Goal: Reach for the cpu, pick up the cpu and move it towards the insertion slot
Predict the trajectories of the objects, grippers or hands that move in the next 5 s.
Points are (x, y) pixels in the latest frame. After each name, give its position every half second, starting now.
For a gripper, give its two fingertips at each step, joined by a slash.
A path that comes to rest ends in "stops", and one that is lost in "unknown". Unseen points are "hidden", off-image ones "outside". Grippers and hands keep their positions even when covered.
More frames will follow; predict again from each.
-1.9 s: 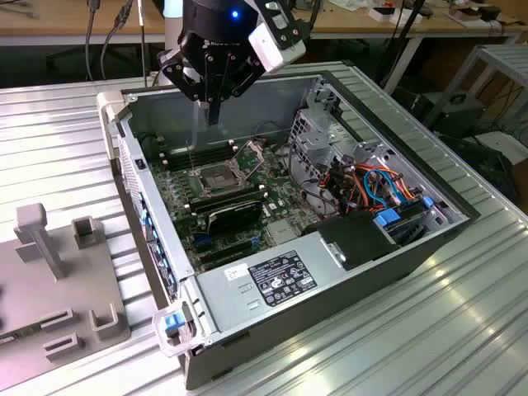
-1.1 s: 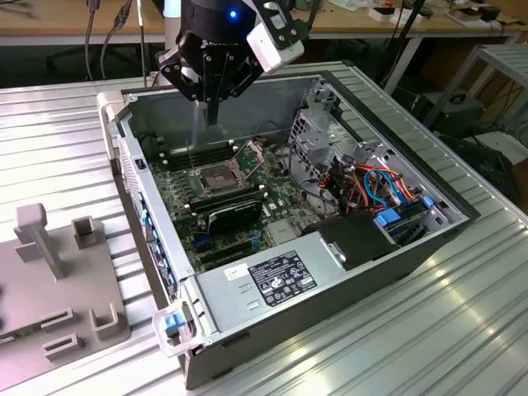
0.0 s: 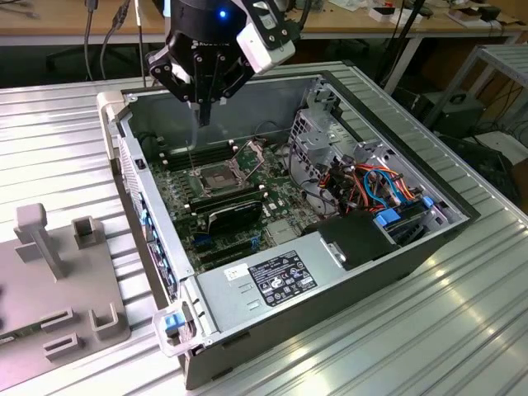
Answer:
gripper: (204, 128)/(204, 128) (202, 128)/(201, 128) (200, 128)/(199, 128) (198, 128)/(198, 128) (196, 129)/(195, 129) (194, 129)/(194, 129) (192, 129)/(191, 129) (190, 129)/(189, 130) (187, 130)/(187, 130) stops

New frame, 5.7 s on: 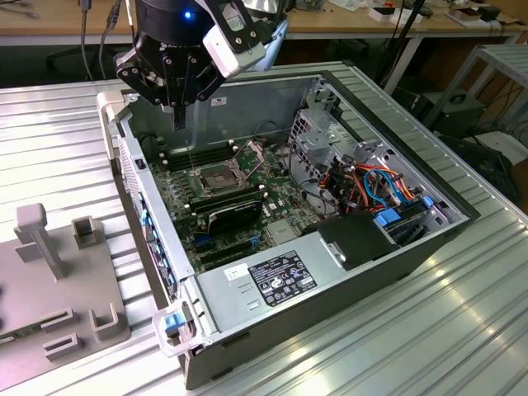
gripper: (180, 131)/(180, 131) (178, 131)/(178, 131) (176, 132)/(175, 132) (173, 132)/(173, 132) (171, 132)/(170, 132) (169, 133)/(168, 133) (167, 133)/(166, 133) (164, 134)/(163, 134) (161, 134)/(161, 134) (158, 135)/(158, 135) (156, 135)/(155, 135)

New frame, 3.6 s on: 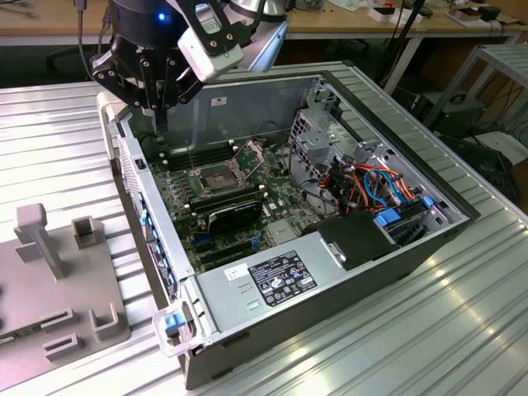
gripper: (163, 134)/(163, 134) (161, 134)/(160, 134) (158, 135)/(157, 135) (155, 135)/(155, 135) (153, 135)/(153, 135) (151, 136)/(151, 136) (149, 136)/(148, 136) (145, 137)/(145, 137) (141, 137)/(141, 137) (138, 138)/(137, 138) (134, 139)/(133, 139)

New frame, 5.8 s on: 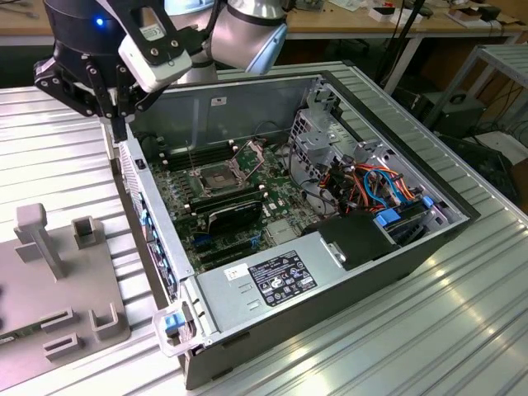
gripper: (123, 142)/(123, 142) (115, 147)/(114, 147) (99, 153)/(98, 153) (77, 158)/(76, 158) (57, 162)/(57, 162) (35, 168)/(34, 168) outside outside outside outside outside

